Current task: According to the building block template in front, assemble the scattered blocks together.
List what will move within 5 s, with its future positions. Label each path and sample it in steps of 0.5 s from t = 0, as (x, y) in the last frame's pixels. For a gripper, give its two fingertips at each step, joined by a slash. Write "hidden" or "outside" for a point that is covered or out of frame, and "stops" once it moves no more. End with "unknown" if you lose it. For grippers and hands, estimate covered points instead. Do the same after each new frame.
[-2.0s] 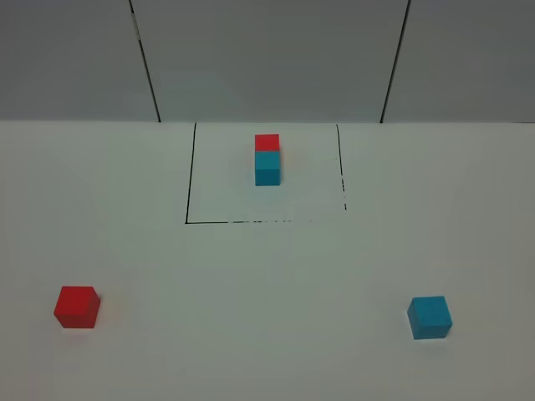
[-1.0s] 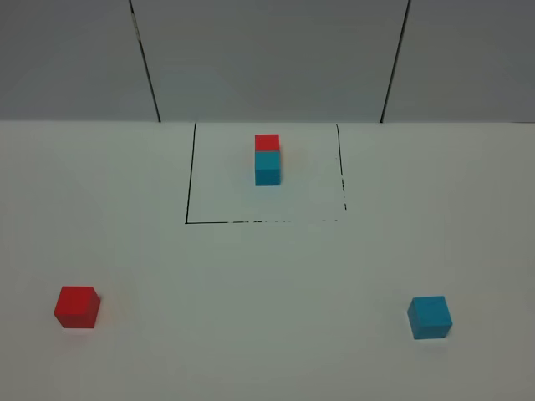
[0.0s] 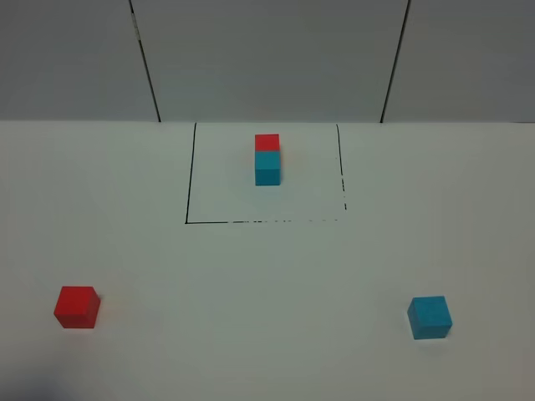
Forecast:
red cube: (78, 307) (78, 307) (78, 307) (78, 307) (78, 307) (78, 307) (78, 307) (78, 307) (79, 296) (80, 281) (103, 269)
left gripper: outside (17, 319)/(0, 319) (46, 313)/(0, 313) (76, 317)/(13, 317) (96, 320)/(34, 320) (103, 321)/(42, 321) (102, 322)/(42, 322) (101, 324)/(41, 322) (98, 313)/(47, 307) (94, 298)/(55, 287) (111, 290)/(87, 269)

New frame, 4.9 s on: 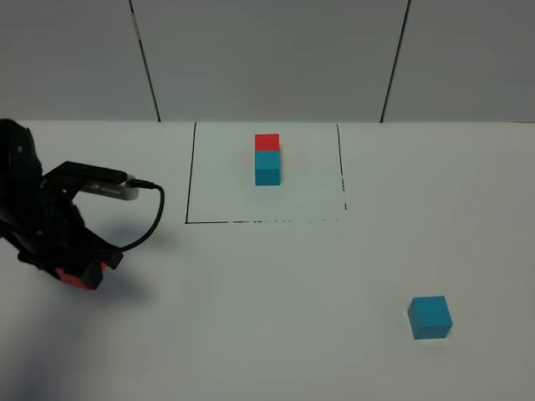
red cube: (80, 270) (175, 266) (217, 267) (238, 270) stops
left gripper: (92, 287)/(61, 272) (168, 299)/(166, 259) (213, 298)/(213, 258) (233, 299)/(234, 259) (231, 300)/(234, 261) (234, 316)/(234, 250) (227, 293)/(221, 233) (118, 222)/(87, 190) outside outside outside

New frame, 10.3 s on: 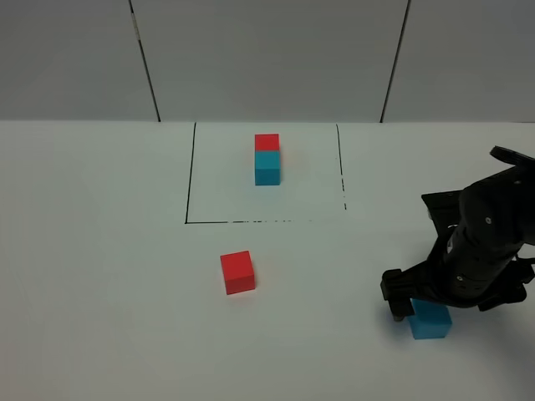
blue cube: (430, 317) (430, 317) (430, 317) (428, 293) (400, 264) (324, 247) (296, 263) (289, 269) (280, 268) (269, 269) hidden
right gripper: (398, 319)/(481, 309) (392, 325)/(471, 315) (393, 333)/(469, 325) (403, 311)/(455, 295) (390, 289)/(414, 261) (328, 281)/(326, 240) (301, 293)/(297, 252) (295, 297)/(288, 257) (289, 297)/(278, 257) (280, 299)/(266, 258) (271, 305)/(268, 262)

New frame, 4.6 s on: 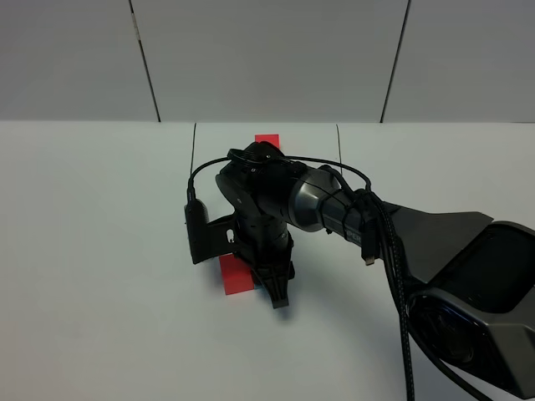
blue cube: (267, 269) hidden hidden (270, 281) stops
right gripper: (278, 300)/(263, 258) (269, 307)/(268, 263) (266, 312)/(268, 257) (262, 317)/(267, 252) (260, 267)/(299, 215) (274, 207)/(352, 178) (313, 213)/(388, 191) (306, 267)/(333, 219) (273, 288)/(290, 232) (244, 307)/(255, 243) (239, 305)/(250, 251)

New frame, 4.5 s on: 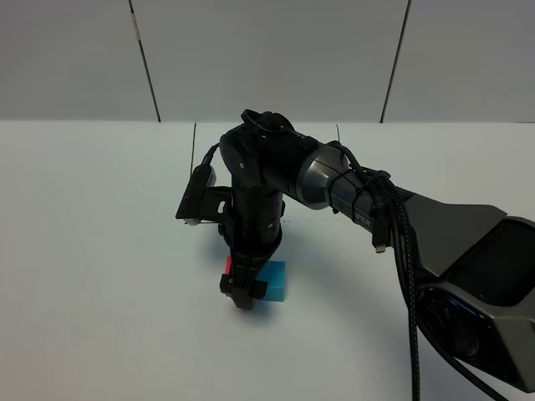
red cube: (240, 277) (239, 277) (237, 278) (236, 279) hidden hidden hidden hidden hidden (262, 255) (262, 255)
blue cube: (270, 281) (269, 282) (267, 283) (266, 285) (264, 279) (263, 273) (263, 272) (263, 277) stops
right gripper: (244, 307)/(255, 243) (239, 305)/(251, 251) (235, 304)/(246, 258) (230, 302)/(242, 265) (237, 285)/(260, 266) (245, 267)/(278, 267) (246, 266)/(281, 267) (245, 272)/(279, 274) (227, 261)/(283, 265) (211, 245)/(288, 251) (298, 145)/(377, 162)

